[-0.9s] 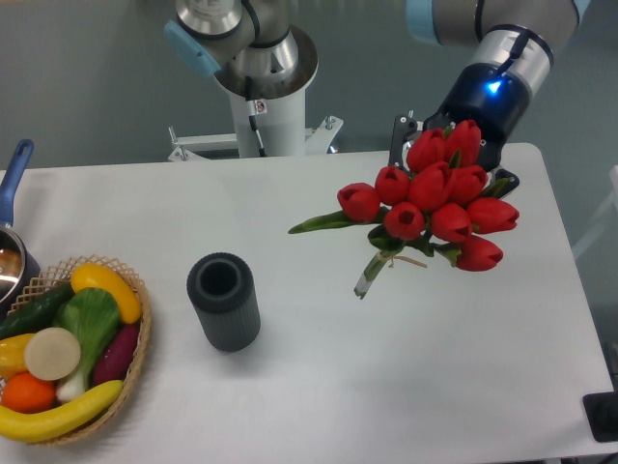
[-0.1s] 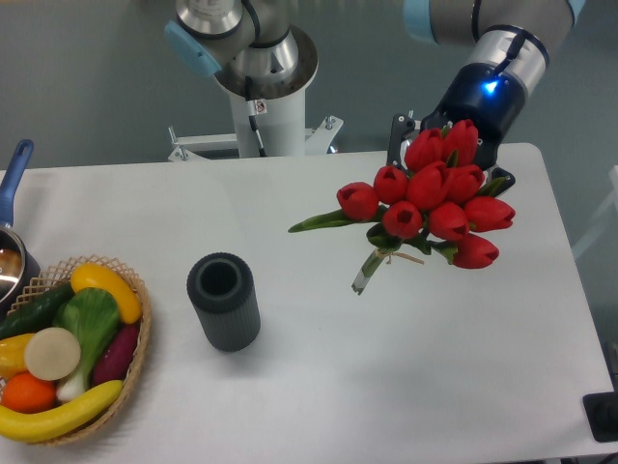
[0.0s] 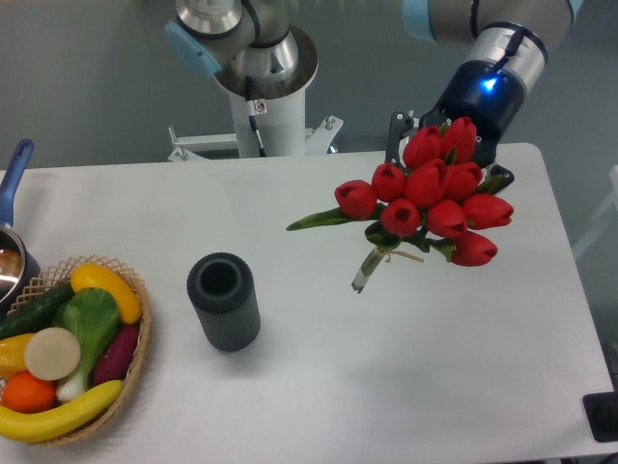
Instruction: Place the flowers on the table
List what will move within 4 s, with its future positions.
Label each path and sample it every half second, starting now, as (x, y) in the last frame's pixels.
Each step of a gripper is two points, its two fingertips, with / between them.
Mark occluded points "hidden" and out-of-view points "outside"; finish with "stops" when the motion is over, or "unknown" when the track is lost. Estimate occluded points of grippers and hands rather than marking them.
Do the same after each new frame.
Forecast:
red tulip bouquet: (421, 205) (432, 208) (432, 221) (413, 249) (392, 293) (384, 318) (381, 327) stops
gripper: (423, 235)/(389, 215) (429, 233)/(393, 217) (453, 234)/(420, 226) (440, 245)/(414, 236) (410, 288)/(389, 275) (398, 307)/(377, 293) (430, 314)/(382, 285) (474, 291)/(415, 266) (542, 213)/(485, 183)

